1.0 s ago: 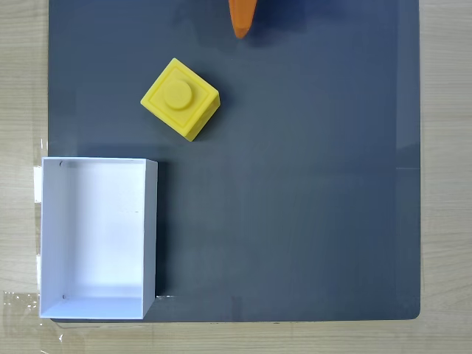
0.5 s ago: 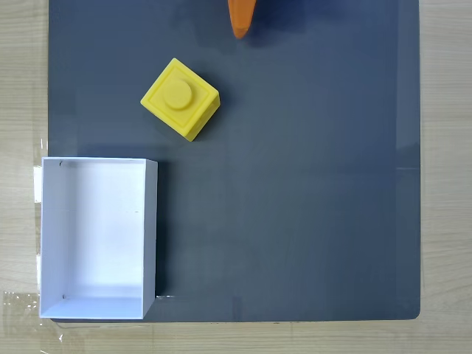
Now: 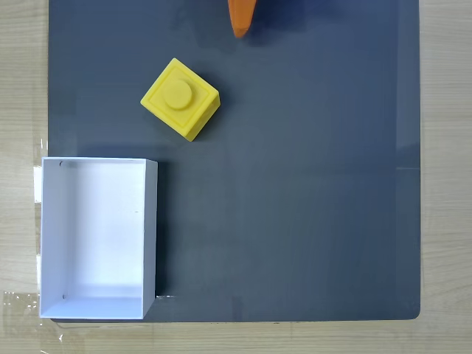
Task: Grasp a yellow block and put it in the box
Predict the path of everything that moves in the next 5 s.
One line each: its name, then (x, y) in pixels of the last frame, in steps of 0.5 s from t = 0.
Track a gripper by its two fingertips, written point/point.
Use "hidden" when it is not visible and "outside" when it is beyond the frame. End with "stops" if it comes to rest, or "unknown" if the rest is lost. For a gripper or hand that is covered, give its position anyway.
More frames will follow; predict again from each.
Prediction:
yellow block: (181, 100) (181, 100) (181, 100) (181, 100) (181, 100) (181, 100) (183, 98) (186, 97) (285, 146) (179, 211) (76, 252)
gripper: (238, 40)/(238, 40) (249, 66)/(249, 67) (226, 75)/(225, 76) (184, 63)/(156, 114) (184, 65)/(153, 124) (195, 67)/(170, 122) (198, 75)/(175, 127) (196, 82)/(185, 109) (277, 120)/(276, 153) (171, 187)/(176, 215) (78, 237)/(72, 268)

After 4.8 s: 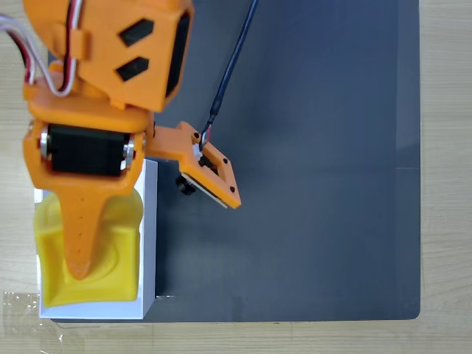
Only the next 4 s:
yellow block: (88, 246) (57, 260) (60, 244) (74, 247) (86, 249) stops
gripper: (94, 224)/(91, 254) (60, 245)/(52, 275) (64, 233)/(56, 261) (63, 233)/(51, 290) (62, 234)/(49, 292) (88, 245)/(75, 292) (218, 61)/(218, 61) (237, 27)/(237, 27) (235, 38)/(235, 38)

